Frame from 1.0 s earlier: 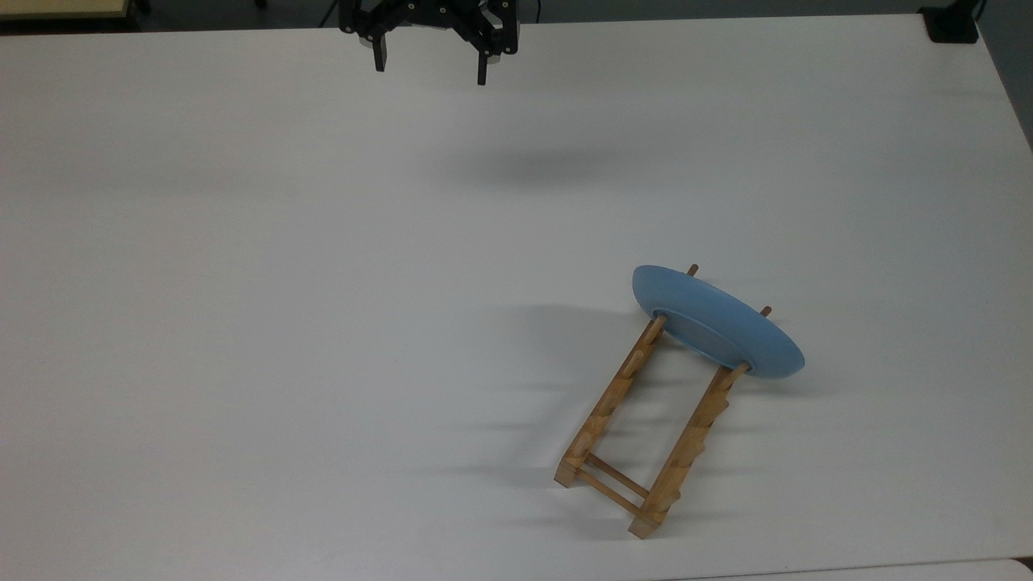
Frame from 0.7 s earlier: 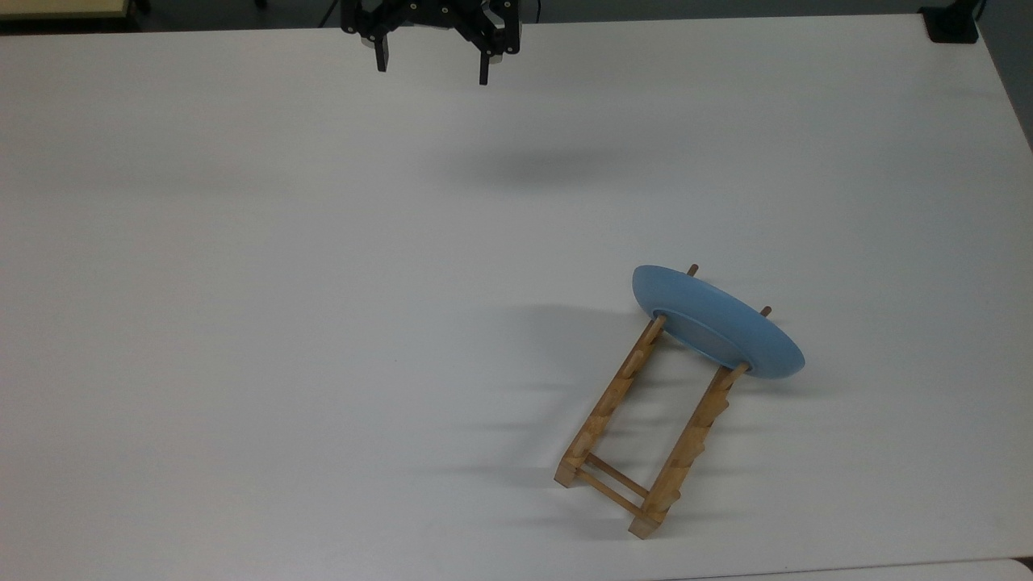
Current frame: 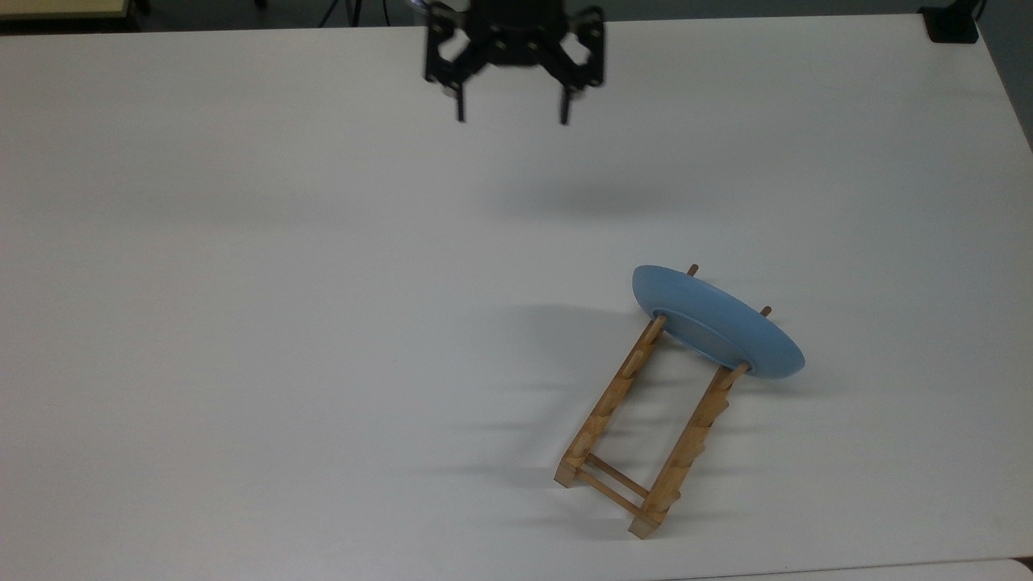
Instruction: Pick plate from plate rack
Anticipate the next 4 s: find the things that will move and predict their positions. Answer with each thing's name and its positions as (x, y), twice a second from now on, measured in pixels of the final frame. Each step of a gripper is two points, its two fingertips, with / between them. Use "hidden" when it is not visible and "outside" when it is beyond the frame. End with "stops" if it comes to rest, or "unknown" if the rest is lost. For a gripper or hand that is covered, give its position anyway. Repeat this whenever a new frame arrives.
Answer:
blue plate: (718, 323) (718, 323) (721, 324) (719, 323) (718, 323) (729, 322) (686, 283) (532, 187) (460, 187)
gripper: (463, 114)/(557, 119) (604, 248)/(673, 257) (629, 265)/(683, 273) (632, 255)/(686, 263) (636, 274)/(679, 280) (652, 282)/(658, 282) (598, 237)/(605, 238) (440, 183)/(443, 182) (379, 208)/(381, 207)

